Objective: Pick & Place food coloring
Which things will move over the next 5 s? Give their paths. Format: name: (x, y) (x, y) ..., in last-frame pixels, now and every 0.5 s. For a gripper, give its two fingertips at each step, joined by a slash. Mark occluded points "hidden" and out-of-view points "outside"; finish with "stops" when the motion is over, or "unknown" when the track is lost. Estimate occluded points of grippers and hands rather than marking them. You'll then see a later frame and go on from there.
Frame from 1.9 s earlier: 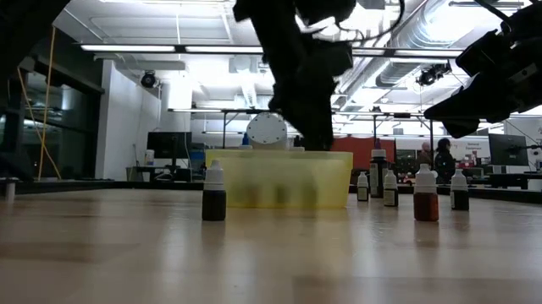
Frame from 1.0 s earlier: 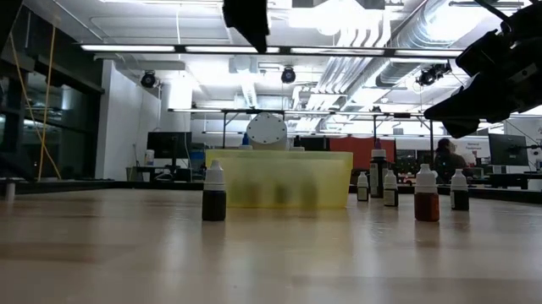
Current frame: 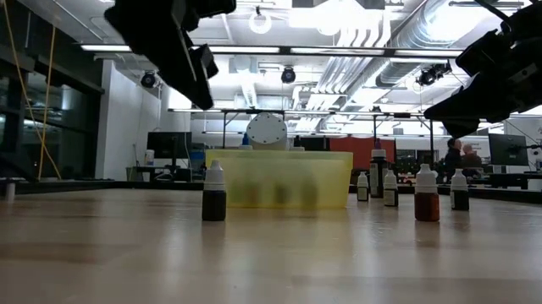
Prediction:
small dark food coloring bottle: (214, 192) (214, 192) (214, 192) (214, 192) (214, 192) (216, 189) (222, 157) (241, 88) (258, 68) (278, 121) (292, 166)
robot's left gripper: (209, 103)/(192, 84) (216, 137)/(193, 132) (229, 167)/(206, 167) (229, 182)/(206, 185) (233, 178)/(214, 180) (223, 178)/(220, 178) (237, 133)/(236, 131) (247, 53)/(248, 51) (257, 58)/(259, 56) (284, 118)/(286, 118) (302, 160)/(304, 160)

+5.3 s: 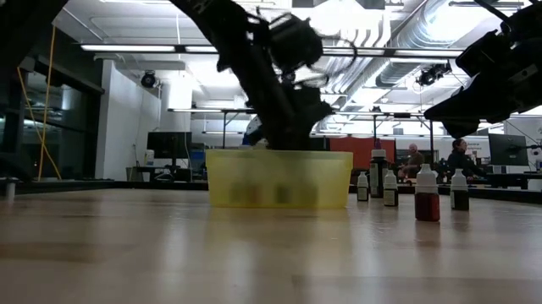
small red food coloring bottle: (426, 193) (426, 193) (426, 193) (426, 193) (426, 193) (426, 193) (426, 193) (427, 193) (437, 194) stops
robot's left gripper: (307, 171)/(308, 171) (306, 177)/(310, 177) (303, 176)/(312, 177) (302, 134)/(311, 133) (323, 76)/(329, 70) (363, 52)/(365, 42) (394, 111)/(399, 106) (416, 150)/(424, 150) (412, 173)/(423, 178) (422, 165)/(433, 169) (436, 174)/(449, 180)

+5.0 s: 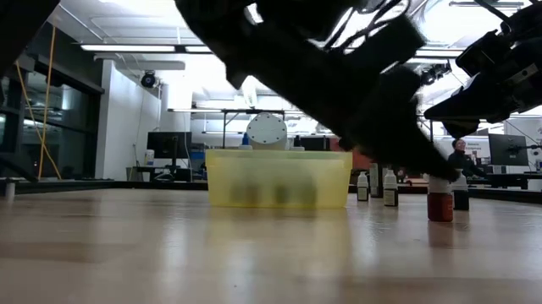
small red food coloring bottle: (440, 194) (440, 194) (440, 189) (368, 106) (291, 121) (267, 149) (266, 164) (265, 179) (265, 187) stops
robot's left gripper: (436, 174)/(449, 180) (447, 185)/(460, 191) (448, 183)/(451, 184) (372, 102)/(376, 101) (295, 115)/(299, 114) (269, 142)/(273, 142) (277, 167)/(280, 167) (274, 180)/(277, 179) (274, 182)/(281, 182) (273, 178)/(290, 178) (284, 119)/(299, 115)

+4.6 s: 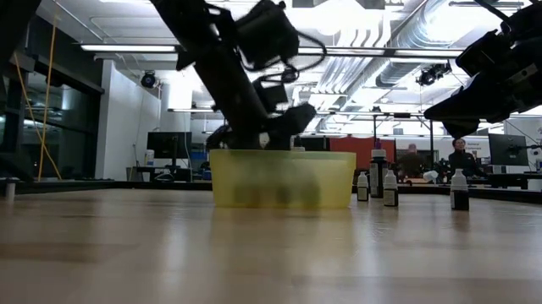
robot's left gripper: (274, 172)/(291, 171) (286, 108)/(300, 103) (359, 45)/(361, 36) (421, 44)/(423, 32) outside outside outside outside outside outside outside

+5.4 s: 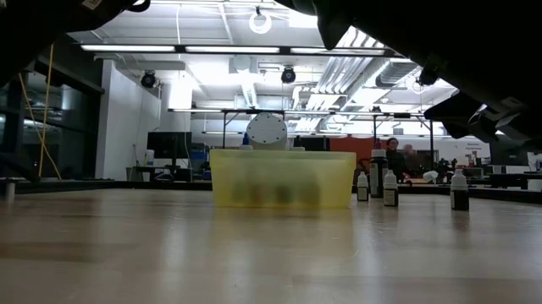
small dark food coloring bottle: hidden hidden hidden hidden hidden hidden (349, 27) (314, 73) (278, 119) (250, 156) (247, 164)
robot's left gripper: outside outside outside outside outside outside (340, 21)/(343, 19) (278, 86)/(280, 84) (261, 136)/(263, 135) (254, 147)/(254, 147) (253, 149)/(254, 149)

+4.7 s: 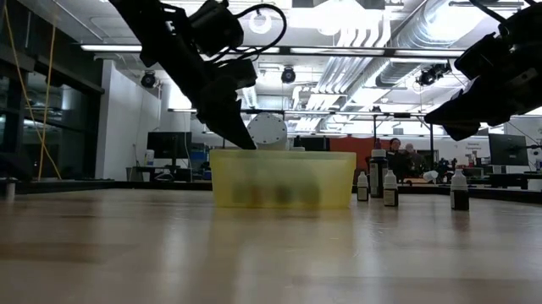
small dark food coloring bottle: (250, 159) (246, 168) (239, 182) stops
translucent yellow plastic bin: (283, 178) (283, 178) (280, 177) (272, 178) stops
robot's left gripper: (253, 148)/(254, 148) (253, 154)/(253, 154) (252, 170)/(252, 170) (254, 171)/(254, 171) (253, 171)/(254, 171) (254, 157)/(255, 157) (255, 91)/(256, 89) (243, 35)/(243, 35) (191, 30)/(191, 30) (151, 12)/(151, 12) (130, 1)/(130, 1)

